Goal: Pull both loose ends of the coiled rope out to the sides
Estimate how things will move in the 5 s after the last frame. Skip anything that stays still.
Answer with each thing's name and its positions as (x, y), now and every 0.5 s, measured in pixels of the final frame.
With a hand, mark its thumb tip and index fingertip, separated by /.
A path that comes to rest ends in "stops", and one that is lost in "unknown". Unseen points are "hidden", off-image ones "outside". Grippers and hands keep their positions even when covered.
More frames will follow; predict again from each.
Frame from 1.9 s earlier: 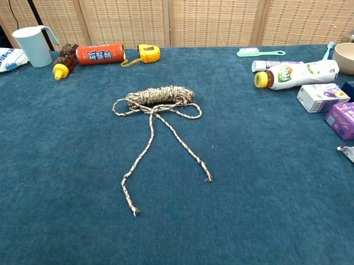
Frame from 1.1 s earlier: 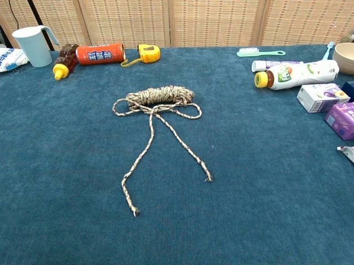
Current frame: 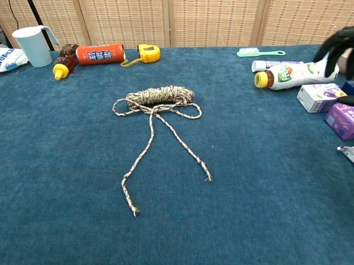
right robot hand: (337, 100)/(315, 61) (269, 123)/(246, 81) (236, 145)/(211, 104) (216, 162)/(190, 121) (201, 167)/(176, 127) (200, 166)/(176, 127) (213, 151)/(192, 115) (220, 141)/(205, 115) (223, 136)/(216, 123) (226, 134)/(221, 125) (229, 135)/(222, 127)

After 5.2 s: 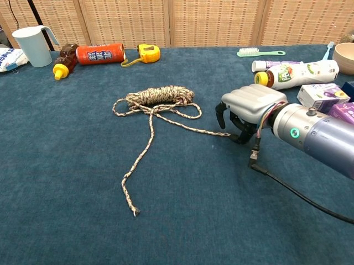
left robot hand: outside outside outside outside outside (19, 168)/(83, 128) (56, 196)/(118, 158) (82, 205)/(134, 172) (93, 206)/(133, 182) (94, 210)/(134, 188) (88, 210)/(127, 192)
right robot hand: (230, 136)/(223, 128) (234, 137)/(228, 131) (234, 136)/(232, 133) (233, 136)/(232, 133) (232, 135)/(231, 132) (233, 135)/(231, 132) (235, 138)/(233, 134) (237, 138)/(235, 134) (240, 138)/(238, 134) (242, 139)/(240, 135) (243, 140)/(241, 136)

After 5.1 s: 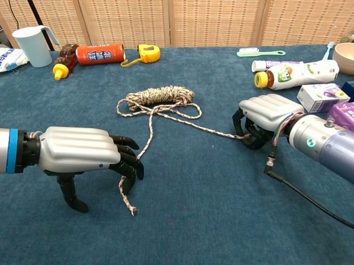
left robot hand: (86, 210)/(125, 193) (67, 199)/(105, 185) (87, 181)/(115, 169) (95, 170)/(116, 162) (95, 176)/(111, 169) (95, 185)/(106, 181) (97, 181)/(111, 176) (97, 185)/(112, 179) (98, 186)/(111, 181) (100, 186)/(111, 182) (102, 184)/(106, 180)

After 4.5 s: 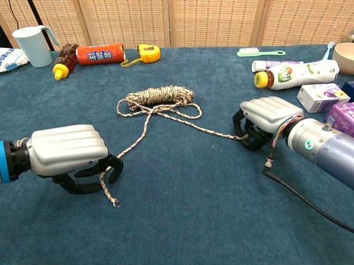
coiled beige braided rope: (161, 111) (161, 111) (161, 111) (159, 109) (157, 106) (156, 104) (161, 106) (164, 108) (165, 110) stops
left robot hand: (100, 186)/(111, 182) (102, 183)/(105, 180) (100, 179)/(103, 176) (76, 166)/(79, 163) (46, 152)/(50, 149) (0, 136)/(0, 133) outside outside outside outside outside
right robot hand: (241, 141)/(240, 136) (242, 141)/(241, 137) (243, 141)/(242, 137) (249, 131)/(248, 127) (258, 120)/(256, 116) (291, 101)/(289, 97) (328, 91)/(327, 86) (348, 96)/(346, 91) (353, 101)/(347, 85) (353, 105)/(342, 74) (353, 102)/(348, 70)

